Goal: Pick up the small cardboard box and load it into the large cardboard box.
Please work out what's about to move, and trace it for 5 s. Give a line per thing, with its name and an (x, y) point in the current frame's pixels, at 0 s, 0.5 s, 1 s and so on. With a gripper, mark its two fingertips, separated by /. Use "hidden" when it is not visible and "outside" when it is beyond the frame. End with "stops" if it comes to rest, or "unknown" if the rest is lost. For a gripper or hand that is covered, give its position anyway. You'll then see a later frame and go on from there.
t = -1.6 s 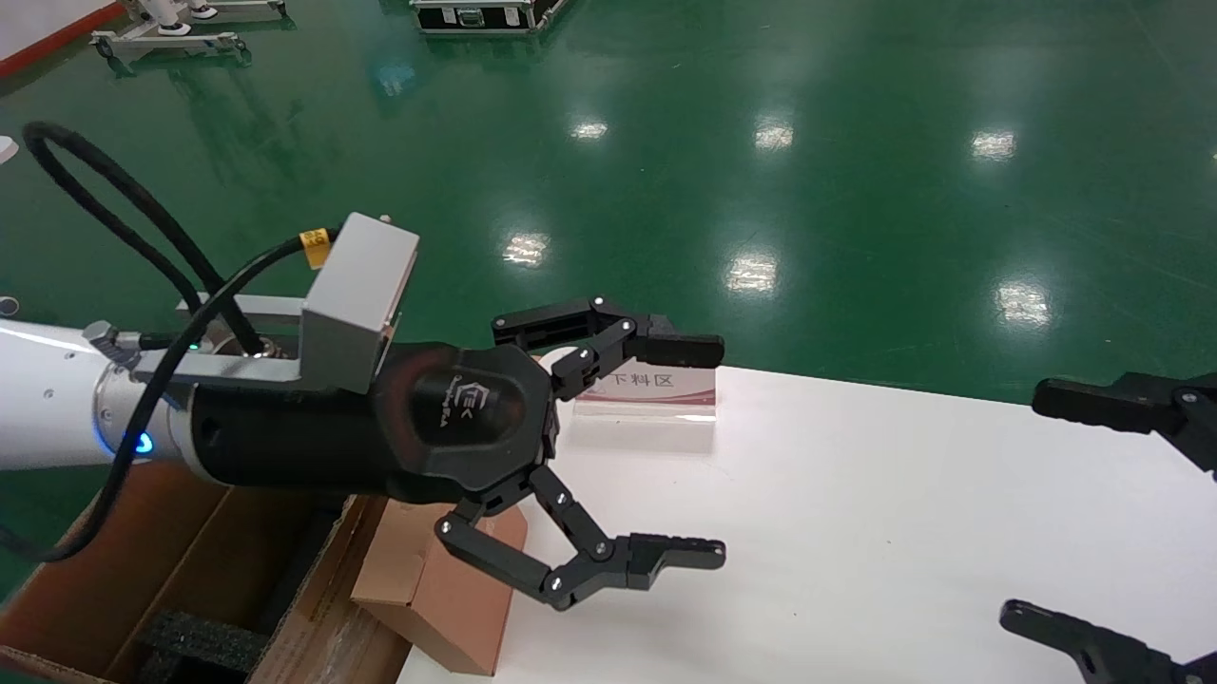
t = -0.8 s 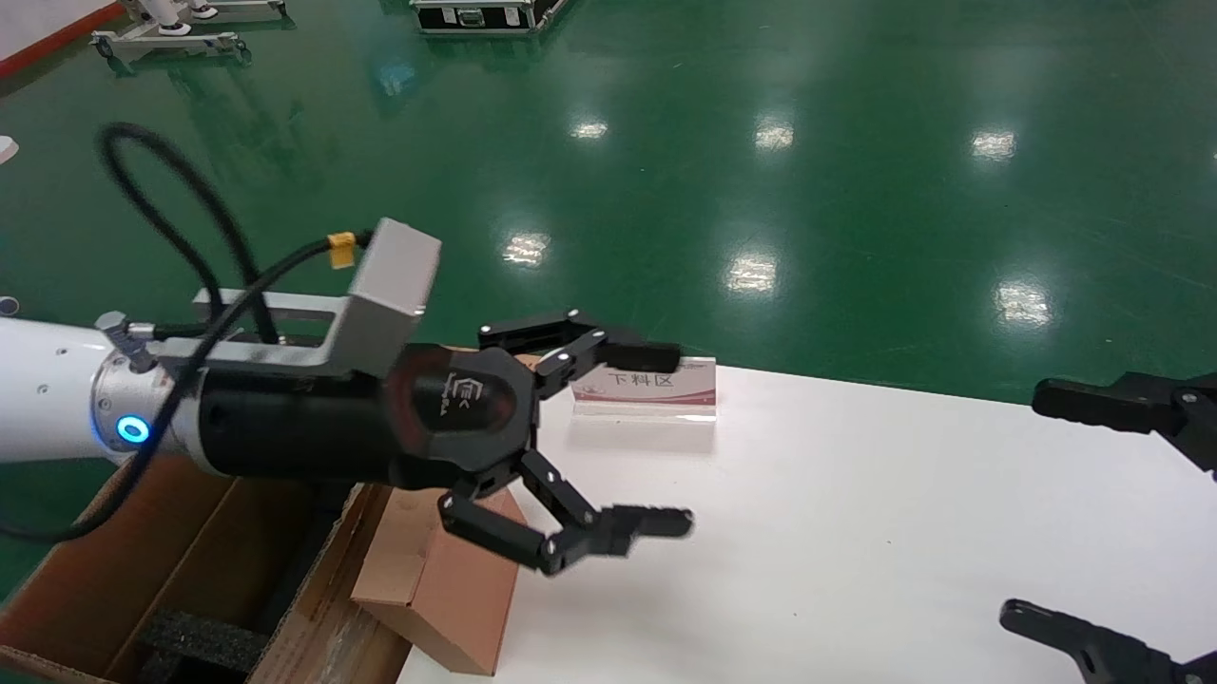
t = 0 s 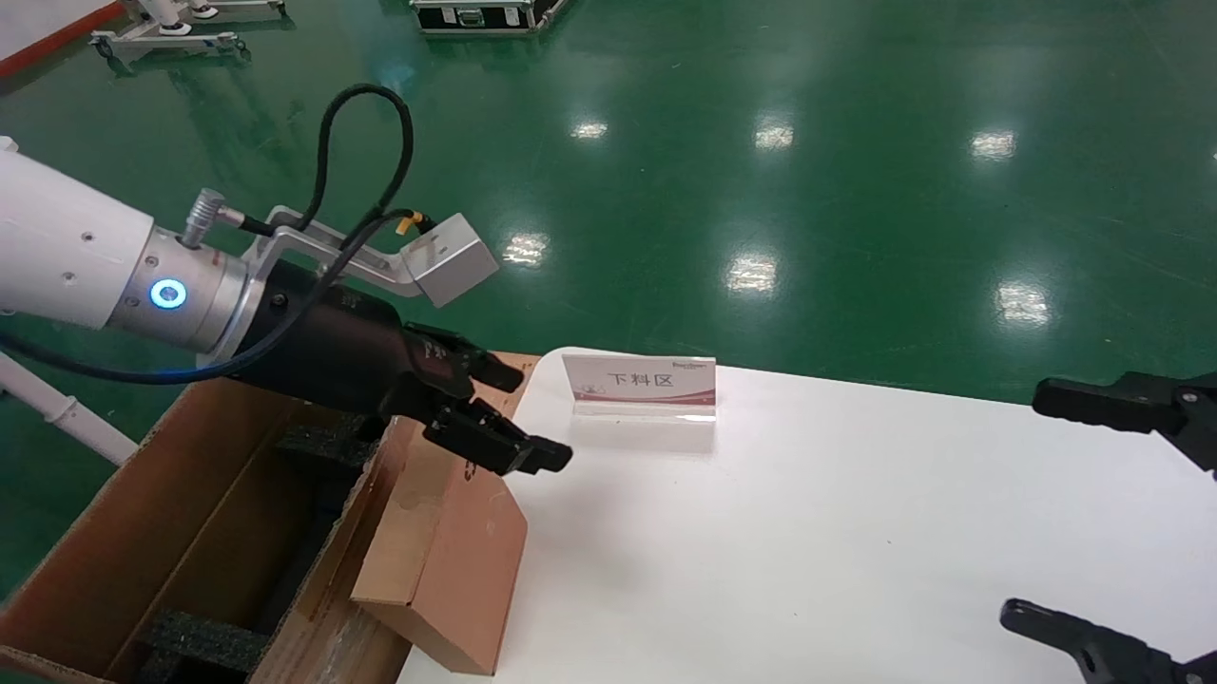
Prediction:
small cardboard box: (445, 547) (445, 547) (444, 547) (443, 547) (441, 547) (434, 547) (430, 546) (425, 546) (430, 489) (430, 337) (309, 377)
robot's left gripper: (560, 462)/(531, 394) (500, 480)/(461, 422) (449, 521)/(402, 466) (441, 541)/(391, 489) (444, 544)/(395, 494) (434, 541)/(385, 491) (434, 541)/(386, 492) (431, 537)/(394, 500) (434, 496)/(417, 479) (418, 243)/(405, 232) (225, 232)/(210, 219)
robot's right gripper: (1015, 623)/(1036, 394) (1015, 623)/(1036, 394) (1015, 623)/(1036, 394) (1014, 623)/(1036, 394) (1014, 623)/(1036, 394) (1015, 623)/(1036, 394) (1009, 613)/(1030, 398) (986, 570)/(1003, 420) (972, 516)/(979, 458) (971, 492)/(973, 478) (971, 491)/(973, 480)

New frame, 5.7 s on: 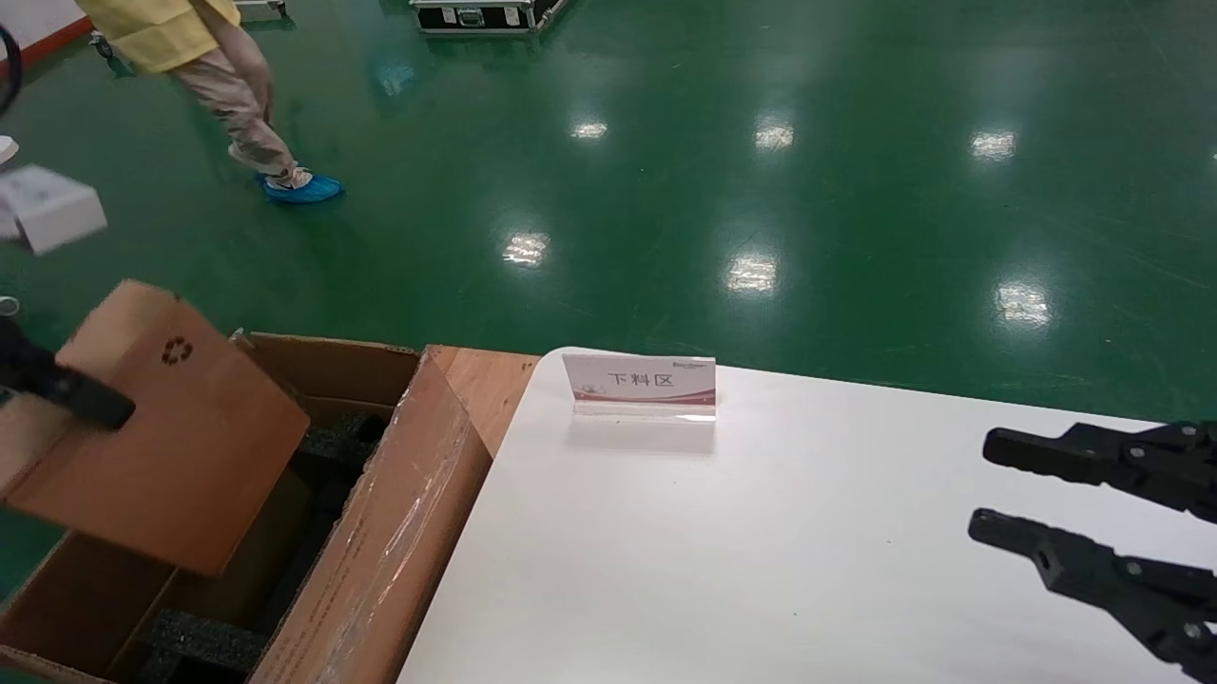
small cardboard box: (148, 429) (162, 462) (176, 495) (167, 509) (162, 502) (155, 513) (162, 523) (160, 527) (170, 529) (236, 543) (274, 551)
robot's left gripper: (148, 409)/(132, 400) (167, 459)/(152, 451) (181, 483)/(167, 476) (171, 485)/(157, 478) (165, 482)/(152, 474) (163, 498)/(152, 491) (161, 517)/(153, 513) (153, 526)/(145, 522) (158, 529)/(141, 520) (170, 532)/(130, 510) (264, 474)/(221, 431)
robot's right gripper: (971, 510)/(978, 462) (983, 563)/(1000, 424) (1006, 608)/(1026, 400) (1015, 623)/(1036, 394) stops

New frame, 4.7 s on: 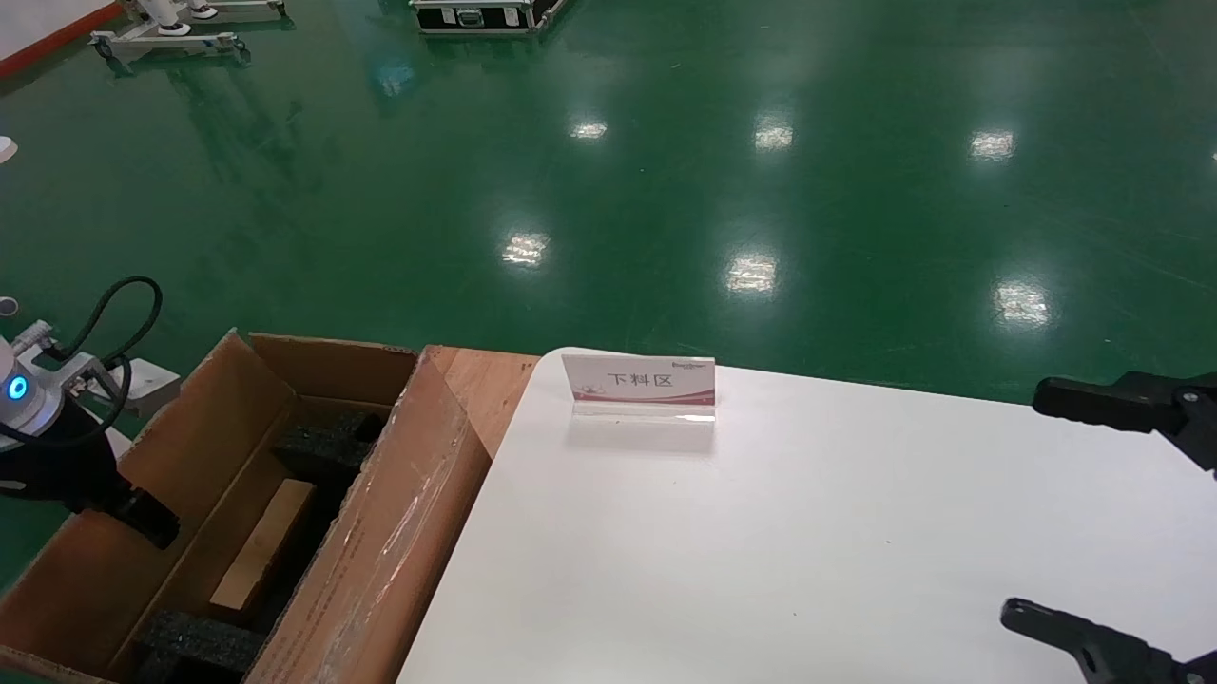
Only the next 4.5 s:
robot's left gripper: (193, 523)/(146, 493) (312, 432)/(274, 380) (379, 400)/(347, 338) (491, 433)/(473, 359) (609, 488)/(602, 393) (702, 541)/(704, 411) (714, 558)/(719, 387) stops

